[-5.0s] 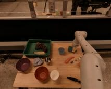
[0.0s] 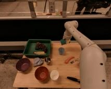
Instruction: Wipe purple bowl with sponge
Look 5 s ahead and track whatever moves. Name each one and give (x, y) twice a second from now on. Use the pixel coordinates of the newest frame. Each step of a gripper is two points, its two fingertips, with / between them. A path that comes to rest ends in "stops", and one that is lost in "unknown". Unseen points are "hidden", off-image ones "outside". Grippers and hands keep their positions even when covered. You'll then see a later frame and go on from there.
green sponge: (63, 42) (63, 42) (63, 42) (63, 41) (63, 41) (62, 41) (62, 41) (62, 41) stops
robot's right gripper: (65, 41)/(65, 41) (65, 41)/(64, 40) (65, 40)/(64, 40) (64, 40)/(64, 39) (64, 40)/(63, 39) stops

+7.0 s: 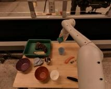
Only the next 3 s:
green sponge: (60, 40) (52, 38) (48, 41) (45, 44) (41, 47) (38, 50) (34, 53)
robot's right gripper: (62, 39)/(61, 38) (53, 37)/(53, 37) (48, 41)/(47, 41) (42, 43)/(41, 43) (39, 48)/(38, 48) (37, 49)/(36, 49) (35, 50)/(34, 50)

